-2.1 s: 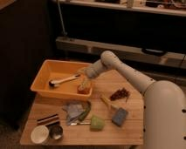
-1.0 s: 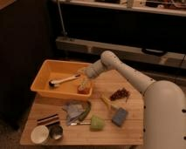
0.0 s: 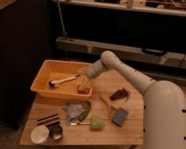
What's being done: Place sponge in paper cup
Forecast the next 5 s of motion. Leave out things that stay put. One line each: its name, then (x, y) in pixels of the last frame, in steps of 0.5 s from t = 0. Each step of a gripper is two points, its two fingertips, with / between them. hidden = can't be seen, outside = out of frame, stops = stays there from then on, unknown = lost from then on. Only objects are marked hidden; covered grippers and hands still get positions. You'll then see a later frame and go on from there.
robot's right gripper: (78, 88)/(76, 72) (80, 87)/(76, 70) (93, 82)/(83, 67) (94, 83)/(82, 68) (108, 91)/(94, 76) (115, 95)/(99, 80) (117, 99)/(101, 85) (130, 110)/(113, 97) (129, 119)/(111, 107) (127, 120)/(110, 108) (125, 121)/(110, 112)

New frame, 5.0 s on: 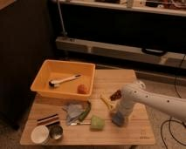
blue sponge: (119, 118) (118, 117) (119, 108) (117, 100) (114, 99) (99, 107) (76, 119) (52, 126) (38, 127) (33, 130) (33, 133)
robot's right gripper: (125, 121)/(110, 112) (119, 117)/(115, 115) (120, 107)/(116, 104) (116, 97)/(112, 94) (115, 97)/(111, 94) (103, 103)/(98, 101) (80, 117)/(75, 117) (51, 125)/(44, 127) (34, 128)/(28, 131) (33, 129)/(26, 132) (29, 134)/(23, 139)

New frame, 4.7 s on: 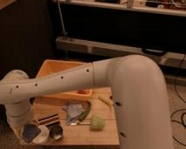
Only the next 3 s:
blue sponge: (31, 132) (35, 133) (38, 134) (42, 135) (40, 135) stops
robot's right gripper: (28, 133)/(22, 137) (32, 134)/(26, 139) (35, 135)/(30, 140) (40, 136)/(33, 142) (44, 130)/(23, 147) (44, 127)/(22, 147) (47, 125)/(24, 147)

